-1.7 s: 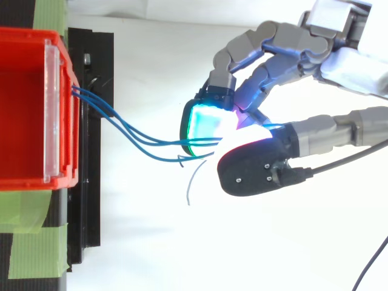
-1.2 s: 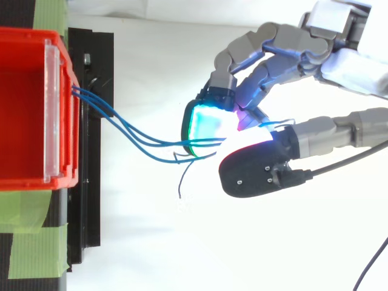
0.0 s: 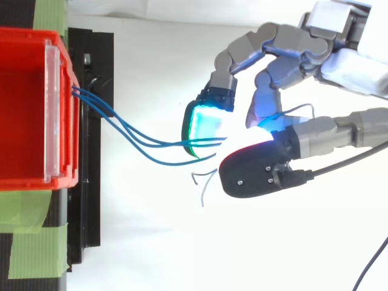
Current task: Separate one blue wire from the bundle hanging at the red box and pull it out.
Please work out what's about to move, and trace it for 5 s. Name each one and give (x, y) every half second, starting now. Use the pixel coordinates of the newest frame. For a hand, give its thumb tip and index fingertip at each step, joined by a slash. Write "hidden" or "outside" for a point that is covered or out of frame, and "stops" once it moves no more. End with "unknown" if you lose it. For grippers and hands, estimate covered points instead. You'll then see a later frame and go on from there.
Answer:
pair of blue wires: (196, 143) (195, 143) (194, 142) (189, 139) (191, 140) (194, 142) (196, 143) (197, 144) (195, 144) (193, 144) (190, 140)
robot hand: (220, 161)/(202, 155) (226, 176)/(202, 155) (219, 156)/(202, 155) (218, 154)/(202, 155) (217, 154)/(201, 154) (218, 155)/(202, 155) (218, 156)/(202, 156) (218, 158)/(202, 157) (219, 160)/(202, 157) (219, 161)/(202, 158) (220, 158)/(202, 158)

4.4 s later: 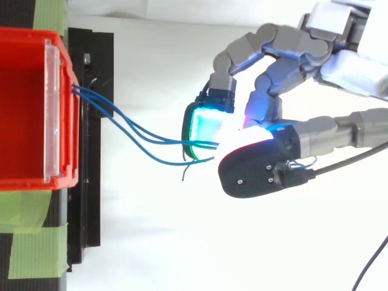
pair of blue wires: (194, 144) (191, 141) (188, 138) (188, 152) (188, 176) (187, 177) stops
robot hand: (219, 161)/(202, 158) (220, 158)/(202, 158) (221, 155)/(202, 158) (228, 175)/(202, 158) (229, 173)/(202, 159) (227, 167)/(203, 158) (223, 163)/(203, 158) (224, 158)/(203, 158) (224, 127)/(204, 157) (220, 107)/(204, 157) (220, 109)/(204, 158)

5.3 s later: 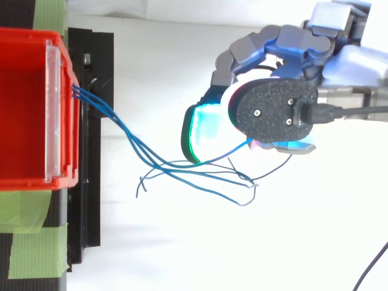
blue wire: (192, 166) (192, 166) (191, 168) (190, 174) stops
pair of blue wires: (184, 176) (184, 174) (184, 176) (181, 181) (181, 182) (181, 183) (182, 180) (181, 179) (179, 182) stops
robot hand: (226, 110)/(204, 159) (238, 135)/(206, 159) (241, 166)/(206, 160) (237, 177)/(206, 161) (234, 174)/(206, 161) (230, 162)/(206, 160) (239, 171)/(207, 161) (244, 187)/(205, 161) (241, 193)/(205, 161) (239, 192)/(205, 161) (235, 187)/(205, 161)

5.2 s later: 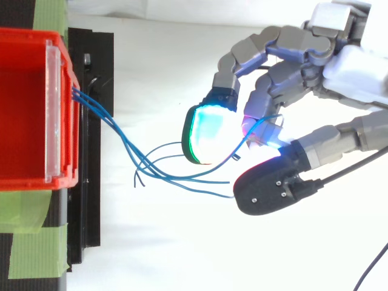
robot hand: (233, 184)/(205, 161) (229, 179)/(206, 161) (227, 176)/(207, 161) (226, 174)/(205, 160) (226, 173)/(204, 159) (226, 173)/(204, 159) (225, 171)/(203, 159) (226, 170)/(202, 158) (226, 168)/(202, 157) (226, 165)/(204, 157) (227, 162)/(208, 158)

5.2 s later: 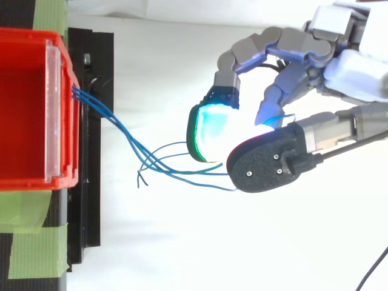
blue wire: (190, 173) (186, 195) (182, 217) (181, 222) (181, 222) (179, 230) (172, 236) stops
pair of blue wires: (179, 176) (172, 189) (164, 202) (162, 205) (162, 205) (161, 210) (155, 218) stops
robot hand: (227, 161)/(210, 159) (234, 188)/(216, 191) (242, 215)/(222, 224) (254, 186)/(223, 231) (267, 143)/(224, 233) (276, 210)/(221, 237) (267, 240)/(221, 239) (267, 240)/(221, 239) (263, 249)/(221, 239) (254, 242)/(221, 240) (247, 226)/(216, 239)

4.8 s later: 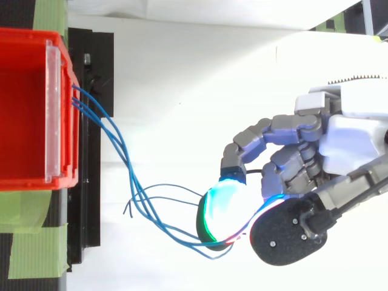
blue wire: (172, 237) (172, 238) (171, 237) (175, 230) (179, 223) (182, 211) (183, 196) (189, 178) (196, 160) (197, 158) (198, 151)
pair of blue wires: (155, 219) (156, 223) (156, 222) (159, 216) (162, 210) (164, 201) (166, 189) (171, 175) (178, 164) (179, 162) (181, 156)
robot hand: (249, 238)/(221, 241) (244, 209)/(210, 235) (242, 204)/(208, 235) (242, 168)/(214, 235) (241, 133)/(221, 236) (245, 101)/(224, 237) (248, 96)/(220, 225) (250, 84)/(216, 191) (251, 67)/(214, 156) (242, 90)/(217, 154) (239, 107)/(222, 146)

